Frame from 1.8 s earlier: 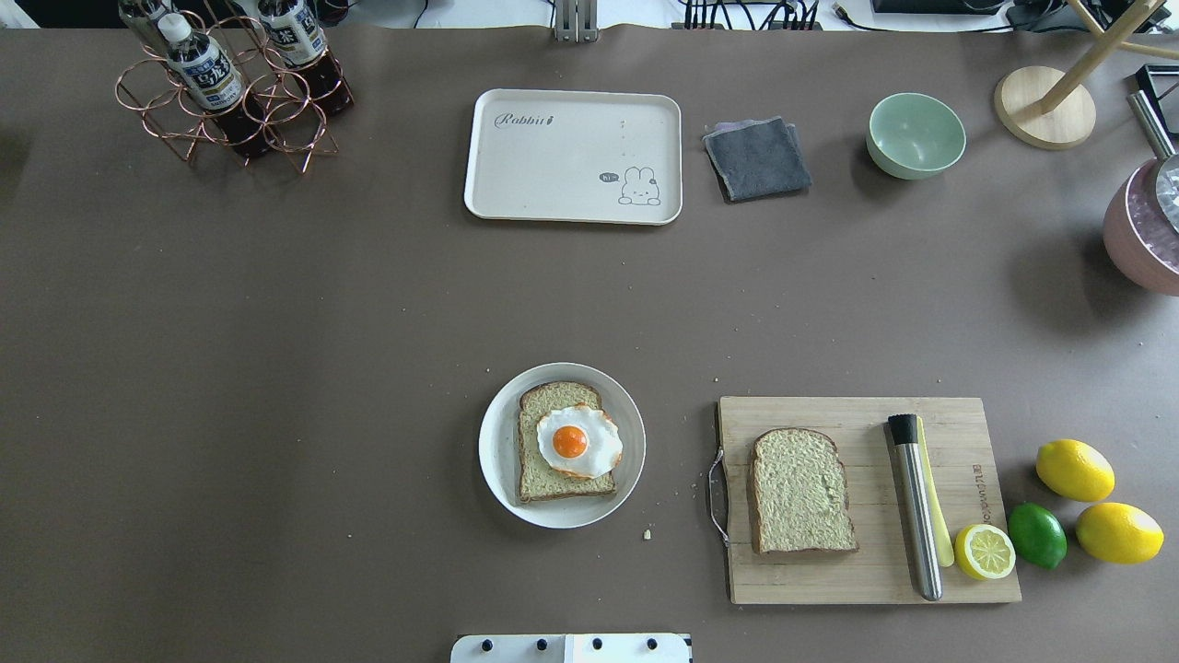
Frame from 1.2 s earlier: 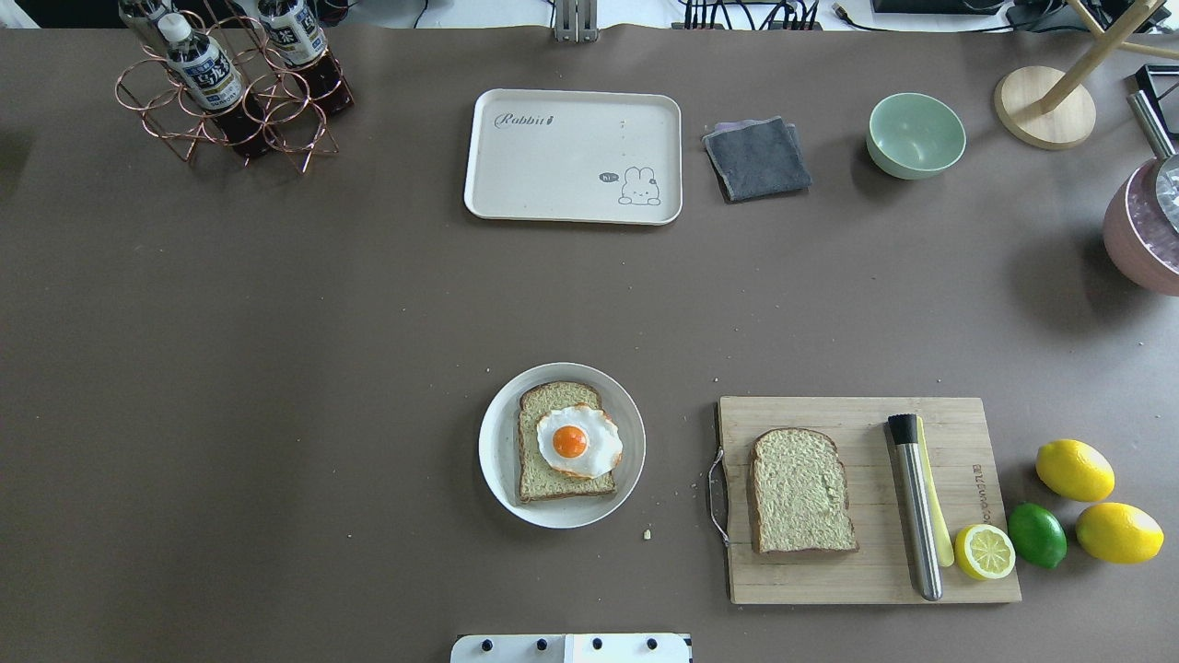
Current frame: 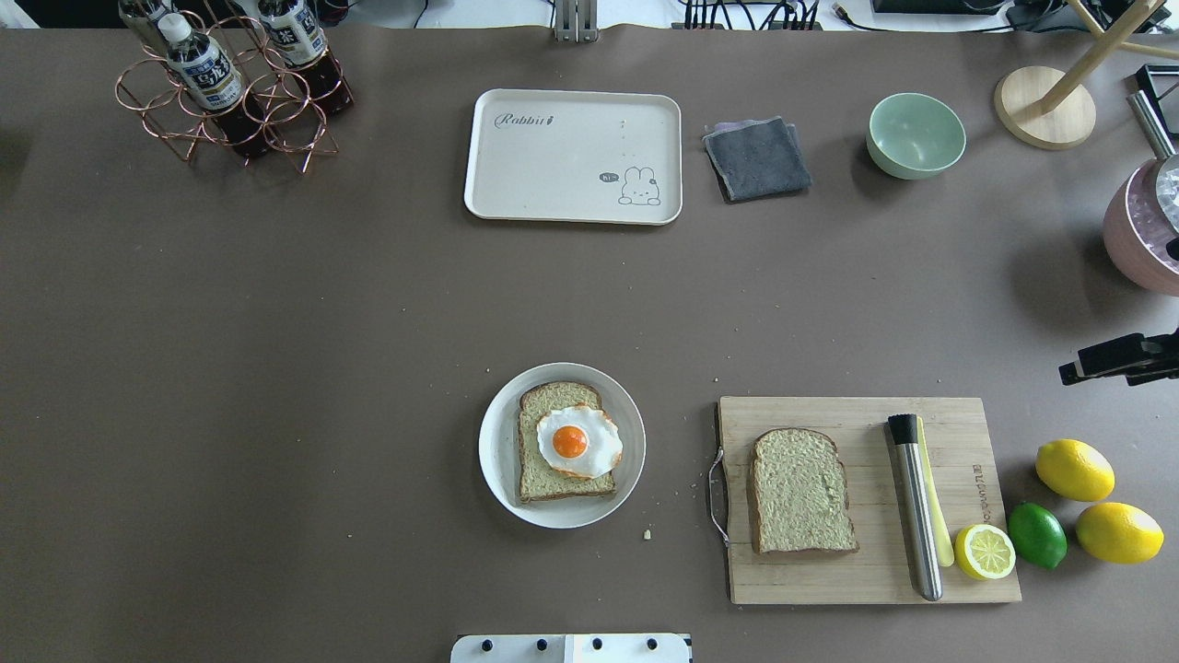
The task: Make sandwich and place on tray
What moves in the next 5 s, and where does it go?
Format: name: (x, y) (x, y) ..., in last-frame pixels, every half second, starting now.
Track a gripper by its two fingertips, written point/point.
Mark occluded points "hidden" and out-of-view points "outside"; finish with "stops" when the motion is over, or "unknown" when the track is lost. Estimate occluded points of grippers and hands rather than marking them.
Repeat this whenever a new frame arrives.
bread slice: (801, 492) (801, 492) (801, 492) (801, 492) (801, 492) (801, 492) (801, 492) (800, 491) (775, 482) (750, 472) (701, 460)
robot's right gripper: (1058, 378)/(1117, 379) (936, 417)/(999, 422) (819, 446)/(878, 453) (782, 461)/(835, 468) (801, 473)/(853, 480) (806, 483)/(854, 489) (811, 490)/(842, 494) (819, 493)/(832, 495) (820, 492)/(824, 492) (809, 473)/(813, 473) (730, 457)/(734, 457)

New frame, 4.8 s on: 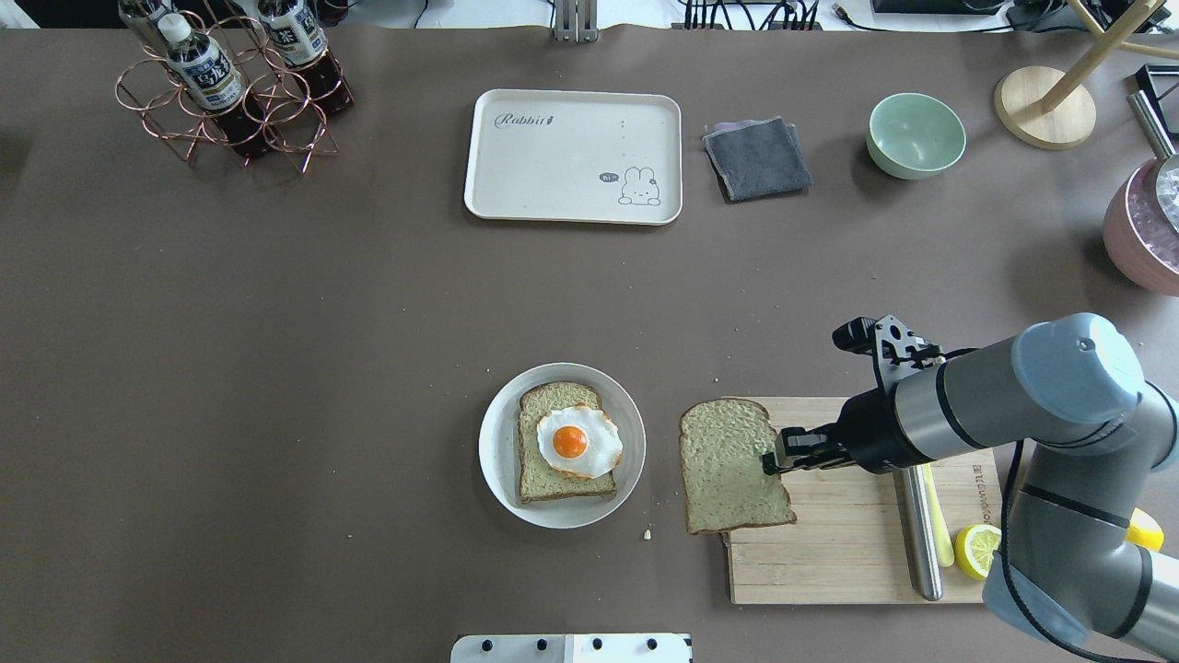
bread slice: (733, 466) (641, 449) (577, 448) (567, 444) stops
robot's left gripper: outside outside outside outside outside outside outside outside (2, 363)/(63, 352) (182, 380)/(243, 371) (340, 435)/(407, 427)
robot's right gripper: (768, 464)/(772, 464) (671, 446)/(675, 446) (609, 445)/(613, 445) (601, 440)/(605, 440) (601, 439)/(606, 439) (596, 441)/(608, 441) (591, 423)/(637, 427) (656, 363)/(716, 376) (760, 315)/(820, 333) (881, 298)/(938, 311) (986, 296)/(1043, 305)

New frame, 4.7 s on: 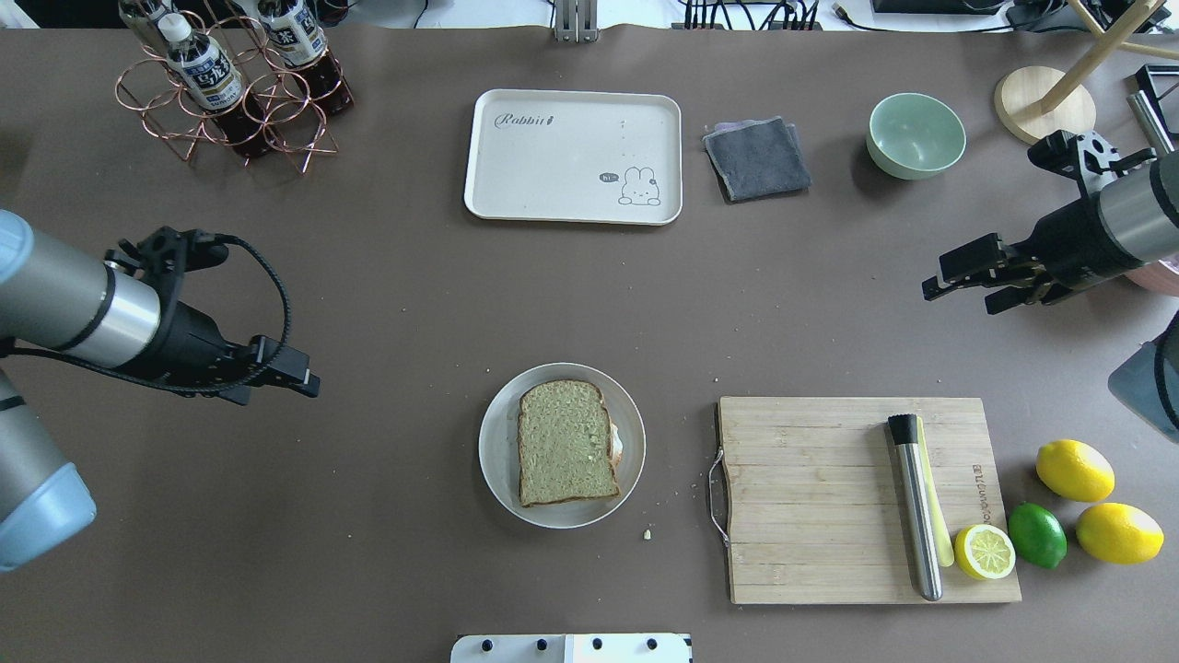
bread slice: (566, 442) (566, 442) (566, 442) (566, 442) (570, 448) (577, 430) (578, 372) (573, 270) (592, 195) (597, 157) (587, 143)
bread slice: (564, 442) (564, 442) (564, 442) (564, 442) (567, 448) (571, 430) (569, 374) (562, 272) (582, 200) (588, 162) (580, 148)
fried egg: (578, 442) (578, 442) (578, 442) (578, 442) (582, 448) (586, 430) (584, 372) hidden hidden hidden hidden
round white plate: (562, 446) (562, 446) (562, 446) (562, 446) (566, 451) (570, 431) (568, 374) (560, 272) (579, 198) (584, 160) (575, 146)
robot's left gripper: (244, 396)/(308, 388) (385, 450)/(452, 442) (446, 463)/(504, 458) (465, 467)/(510, 464) (479, 467)/(505, 465) (498, 458)/(502, 458) (492, 386)/(495, 385) (485, 278)/(488, 277) (513, 200)/(516, 199) (519, 171)/(521, 170) (510, 161)/(513, 160)
robot's right gripper: (919, 296)/(975, 308) (1023, 297)/(1081, 302) (1085, 306)/(1143, 306) (1094, 311)/(1153, 311) (1097, 315)/(1156, 315) (1098, 318)/(1158, 318) (1103, 326)/(1163, 324) (1108, 326)/(1167, 323) (1111, 322)/(1170, 318) stops

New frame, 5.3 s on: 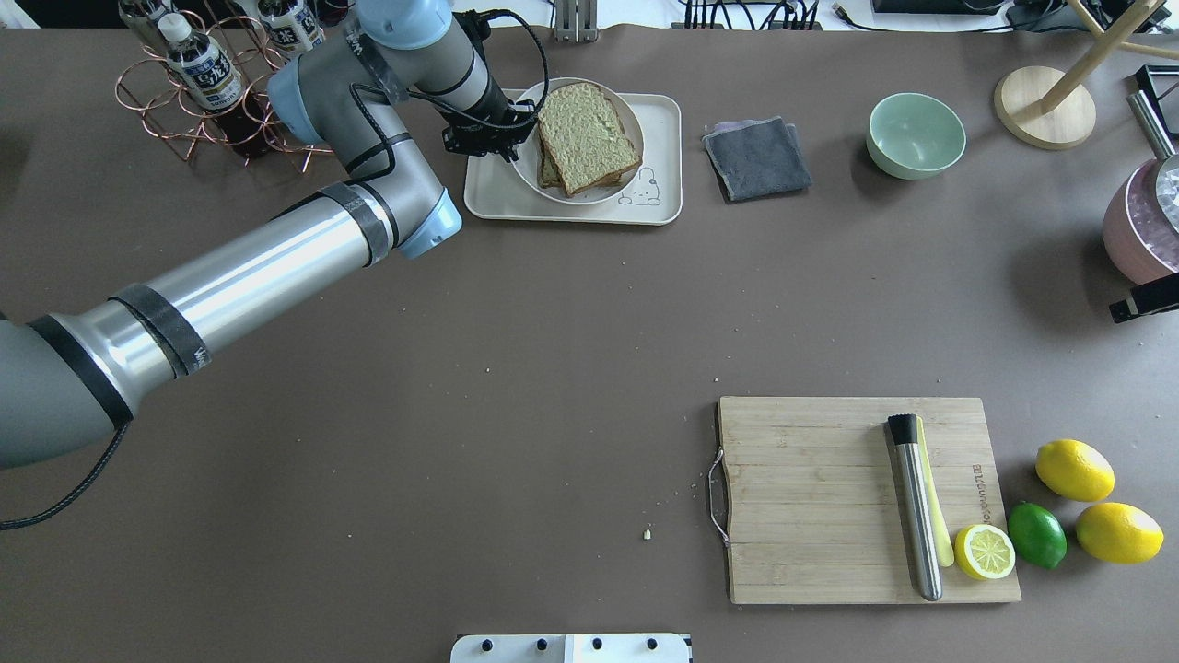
robot's left gripper: (510, 158)/(512, 157) (492, 159)/(519, 150) (466, 159)/(507, 147) (364, 166)/(413, 160) (181, 173)/(240, 180) outside/(56, 200) outside outside outside outside outside
robot's right gripper: (1109, 318)/(1169, 312) (1104, 320)/(1164, 314) (1098, 322)/(1158, 316) (1100, 322)/(1164, 314) (1127, 319)/outside outside outside outside outside outside outside

